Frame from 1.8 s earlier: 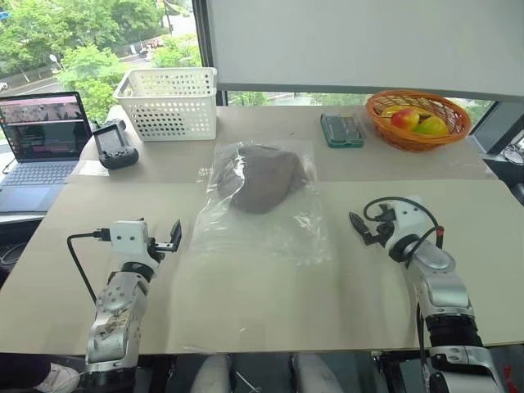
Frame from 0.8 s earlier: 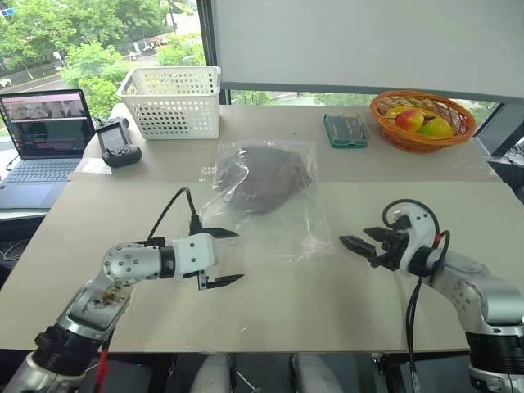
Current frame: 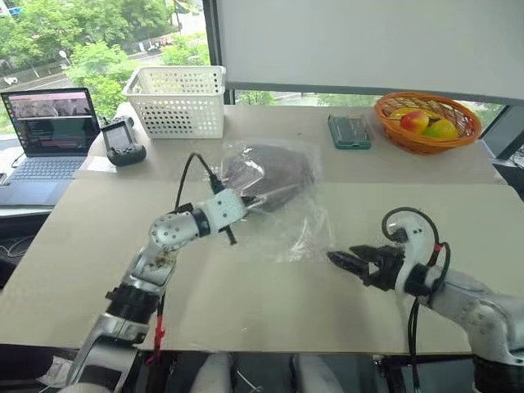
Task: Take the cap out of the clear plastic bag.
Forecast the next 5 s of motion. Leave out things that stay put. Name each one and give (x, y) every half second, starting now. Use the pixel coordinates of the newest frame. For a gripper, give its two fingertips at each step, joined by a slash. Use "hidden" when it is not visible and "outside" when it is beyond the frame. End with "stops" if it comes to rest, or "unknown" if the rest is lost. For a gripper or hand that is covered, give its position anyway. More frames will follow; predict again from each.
brown cap: (269, 177) (270, 174) (271, 172) (266, 171) (246, 176) (257, 189) (261, 192) (260, 187) (257, 183) (258, 179) (264, 178)
clear plastic bag: (274, 201) (275, 195) (275, 188) (271, 183) (257, 181) (274, 195) (280, 198) (277, 195) (271, 193) (278, 185) (290, 180)
left gripper: (260, 196)/(266, 201) (274, 191)/(278, 195) (287, 185)/(291, 189) (294, 181)/(298, 185) (292, 179)/(296, 183) (328, 192)/(331, 195) (337, 190)/(340, 193) (324, 189)/(327, 193) (311, 193)/(314, 197) (306, 171)/(310, 174) (310, 152)/(315, 156)
right gripper: (327, 253)/(349, 248) (305, 228)/(325, 222) (284, 203)/(302, 195) (265, 187)/(280, 178) (257, 187)/(266, 180) (283, 203)/(289, 198) (289, 204)/(294, 200) (302, 190)/(306, 187) (297, 186)/(300, 183) (316, 231)/(319, 228) (332, 213)/(334, 211)

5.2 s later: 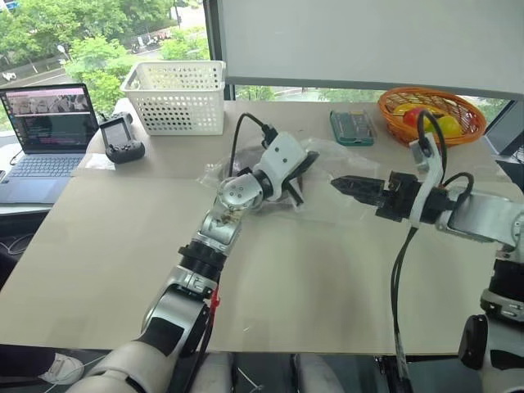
brown cap: (266, 179) (267, 174) (262, 171) (251, 170) (254, 178) (279, 178) (302, 178) (298, 185) (294, 190) (294, 191) (283, 183)
clear plastic bag: (295, 180) (287, 180) (273, 174) (260, 174) (267, 176) (293, 178) (317, 177) (312, 184) (312, 186) (305, 188) (293, 185)
left gripper: (314, 151)/(319, 154) (327, 150)/(331, 153) (322, 153)/(326, 156) (315, 160)/(319, 163) (323, 156)/(327, 160) (333, 164)/(337, 168) (328, 174)/(331, 178) (326, 177)/(329, 180) (326, 177)/(329, 180) (326, 173)/(330, 176) (338, 167)/(341, 170)
right gripper: (331, 183)/(332, 180) (290, 183)/(296, 178) (278, 182)/(288, 174) (264, 182)/(273, 174) (271, 178)/(274, 174) (307, 185)/(309, 182) (344, 182)/(345, 179) (340, 189)/(341, 186) (340, 187)/(341, 185) (324, 183)/(328, 179) (297, 195)/(308, 185)

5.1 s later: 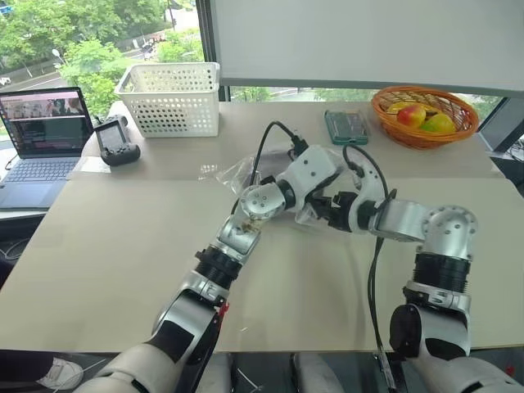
brown cap: (281, 181) (273, 179) (283, 187) (296, 196) (319, 200) (342, 191) (372, 170) (344, 159) (328, 160) (321, 167) (335, 185)
clear plastic bag: (291, 184) (282, 184) (286, 190) (292, 196) (305, 196) (323, 190) (342, 164) (326, 159) (323, 160) (316, 165) (324, 172)
left gripper: (340, 165)/(343, 169) (332, 174)/(336, 177) (333, 177)/(336, 180) (334, 180)/(338, 184) (335, 182)/(338, 185) (336, 183)/(339, 186) (335, 183)/(338, 187) (315, 174)/(318, 178) (297, 166)/(300, 170) (299, 173)/(301, 177) (296, 174)/(298, 177)
right gripper: (292, 197)/(304, 186) (282, 193)/(291, 185) (300, 198)/(305, 193) (324, 205)/(327, 201) (358, 197)/(359, 194) (382, 181)/(383, 178) (416, 153)/(418, 150) (383, 142)/(385, 139) (357, 147)/(360, 143) (349, 160)/(352, 157) (375, 184)/(377, 181)

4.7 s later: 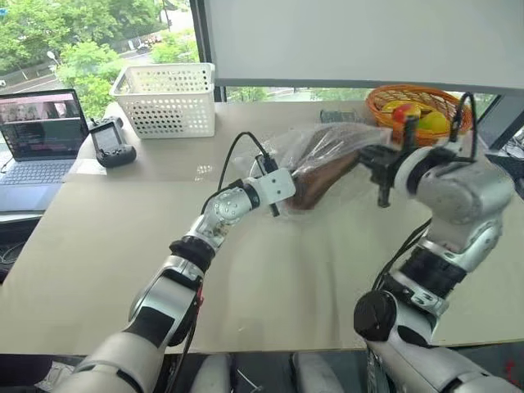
brown cap: (323, 165) (342, 197) (340, 225) (313, 183) (316, 187) (320, 191) (320, 191) (319, 188) (318, 185) (316, 189) (314, 194)
clear plastic bag: (318, 165) (327, 176) (339, 198) (317, 174) (318, 175) (319, 176) (320, 175) (319, 174) (318, 172) stops
left gripper: (297, 173)/(300, 176) (296, 174)/(297, 178) (296, 175)/(298, 179) (282, 150)/(283, 153) (293, 157)/(295, 160) (304, 164)/(306, 167) (311, 170)/(312, 172) (312, 171)/(314, 174) stops
right gripper: (357, 155)/(360, 151) (386, 204)/(388, 201) (372, 247)/(373, 244) (343, 198)/(345, 195) (338, 206)/(341, 203) (333, 215)/(337, 211) (324, 215)/(329, 211) (304, 209)/(313, 203) (285, 202)/(298, 195) (294, 210)/(299, 206) (304, 223)/(306, 219)

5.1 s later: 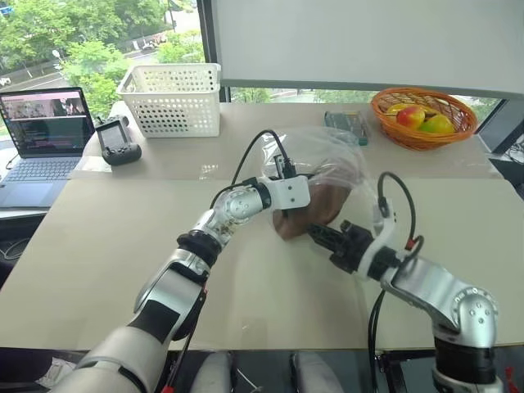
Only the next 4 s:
brown cap: (315, 196) (322, 209) (328, 221) (429, 130) (396, 139) (359, 151) (347, 163) (359, 182) (357, 184)
clear plastic bag: (316, 172) (331, 169) (345, 165) (312, 180) (290, 187) (280, 188) (271, 188) (267, 189) (261, 190)
left gripper: (314, 174)/(316, 176) (303, 171)/(305, 174) (292, 168)/(294, 172) (270, 162)/(272, 165) (254, 176)/(255, 179) (249, 183)/(249, 185) (245, 185)/(246, 188) (241, 185)/(242, 188) (238, 195)/(251, 224)
right gripper: (306, 229)/(309, 226) (331, 252)/(333, 248) (355, 274)/(358, 270) (456, 187)/(459, 183) (389, 175)/(393, 170) (350, 175)/(353, 171) (344, 183)/(349, 179) (342, 210)/(346, 206) (344, 201)/(347, 197)

